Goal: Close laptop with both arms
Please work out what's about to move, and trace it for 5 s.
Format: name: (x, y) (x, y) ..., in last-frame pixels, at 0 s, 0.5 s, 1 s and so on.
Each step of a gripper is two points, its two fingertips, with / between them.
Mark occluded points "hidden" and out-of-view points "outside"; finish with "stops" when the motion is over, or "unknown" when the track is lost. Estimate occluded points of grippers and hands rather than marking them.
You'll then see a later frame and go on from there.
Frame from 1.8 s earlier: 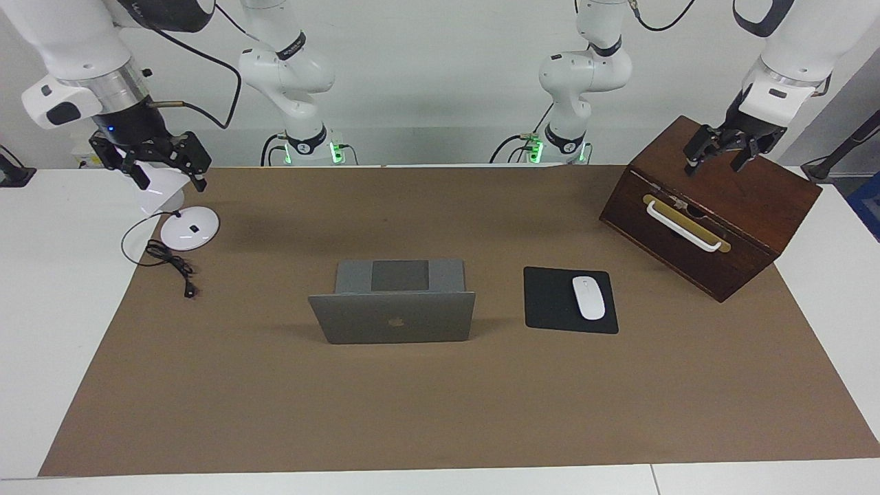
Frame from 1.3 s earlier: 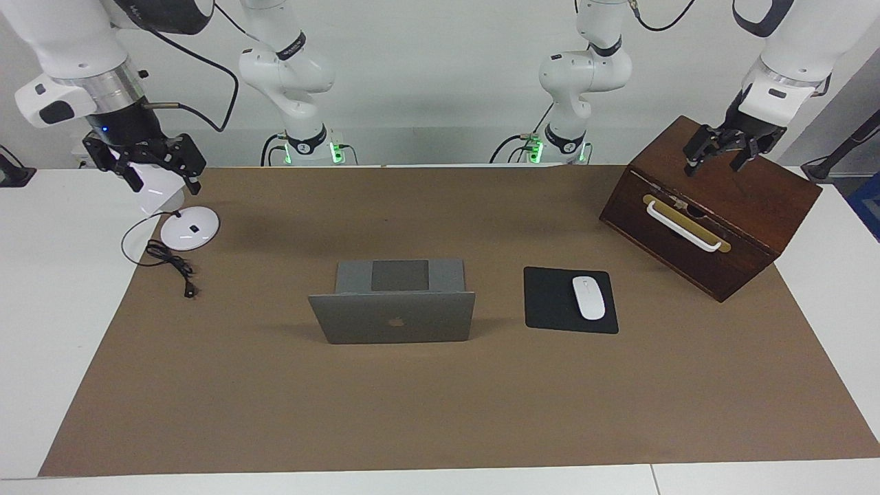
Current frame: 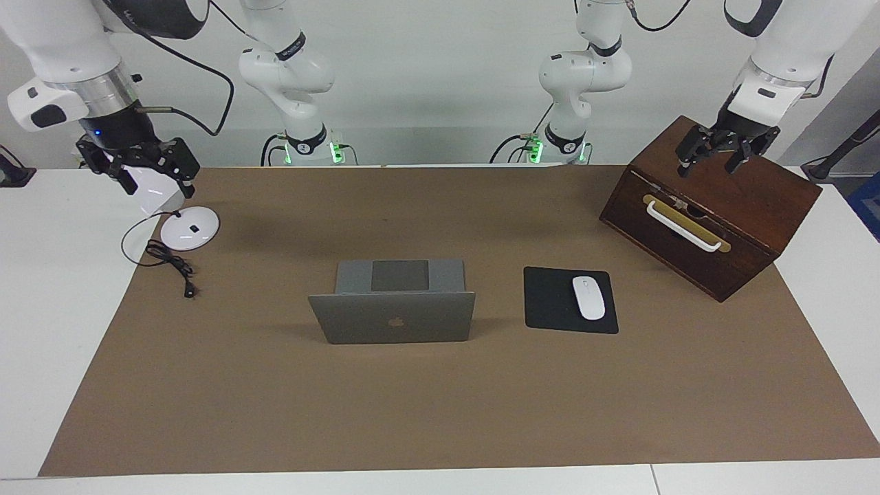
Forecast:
robot's left gripper: (685, 173)/(729, 169) (695, 176)/(712, 175) (701, 178)/(701, 178) (657, 202)/(657, 202) (601, 211)/(602, 211) (547, 219)/(547, 219) (522, 235)/(523, 235) (502, 251)/(502, 251) (487, 256)/(488, 256) (479, 268)/(480, 268) (468, 275)/(469, 276)
robot's right gripper: (135, 192)/(188, 195) (136, 201)/(183, 204) (152, 237)/(155, 237) (143, 286)/(144, 286) (167, 345)/(168, 345) (217, 348)/(218, 348) (262, 371)/(263, 371) (322, 365)/(322, 365) (318, 366)/(318, 366) (315, 366)/(316, 366) (323, 359)/(323, 360)

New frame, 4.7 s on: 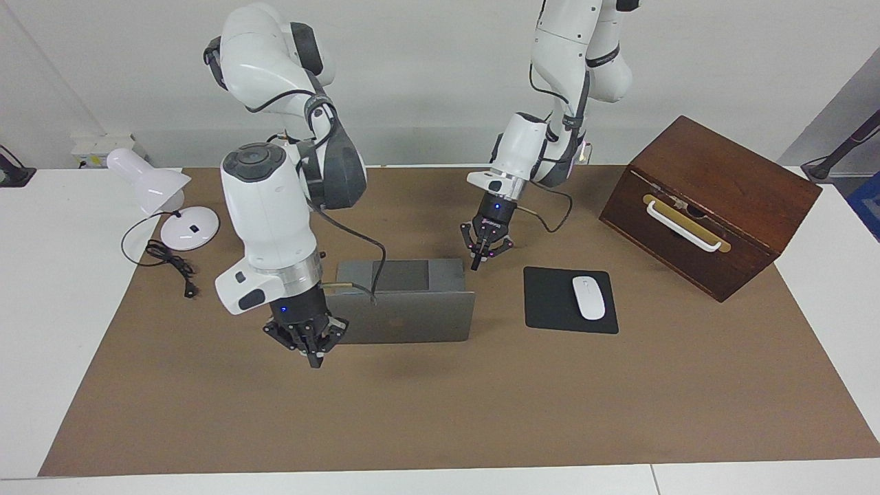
robot's left gripper: (474, 271)/(475, 271) (463, 277)/(464, 277) stops
robot's right gripper: (316, 364)/(316, 364) (324, 354)/(325, 354) (325, 340)/(325, 340) (328, 327)/(329, 327) (328, 326)/(329, 326) (329, 326)/(329, 326) (331, 325)/(332, 325) (331, 325)/(331, 326) (341, 322)/(341, 322) (352, 312)/(353, 312) (361, 295)/(361, 295)

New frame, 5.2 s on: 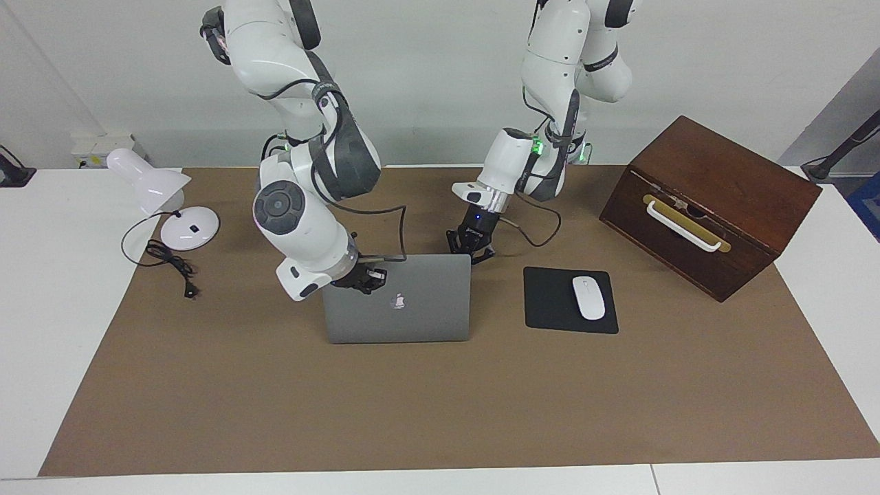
robot's right gripper: (367, 291)/(368, 291) (377, 289)/(378, 289) (380, 292)/(381, 292) (386, 294)/(386, 294) (386, 296)/(386, 296) (386, 296)/(386, 297) (386, 297)/(386, 297) (386, 296)/(386, 296) (382, 291)/(382, 291) (368, 284)/(369, 284) (350, 280)/(351, 280)

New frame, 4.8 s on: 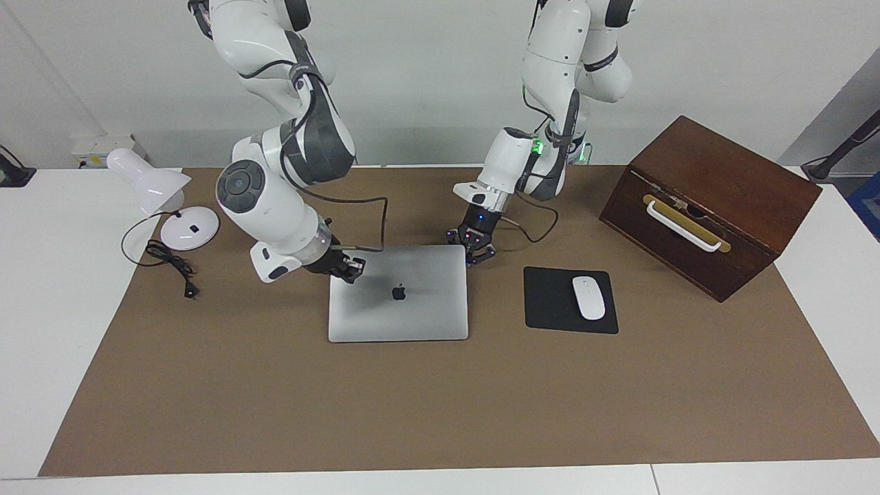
robot's left gripper: (457, 275)/(458, 275) (458, 260)/(458, 260) (472, 228)/(472, 229) (506, 199)/(506, 199) (531, 186)/(545, 189) (562, 160)/(603, 167) (638, 146)/(682, 149) (681, 138)/(724, 137) (693, 132)/(737, 130) (693, 152)/(738, 150) (676, 173)/(718, 172)
robot's right gripper: (351, 280)/(351, 280) (344, 282)/(344, 282) (269, 270)/(270, 270) (194, 233)/(216, 233) (164, 211)/(214, 212) (169, 209)/(217, 213) (175, 206)/(223, 210) stops

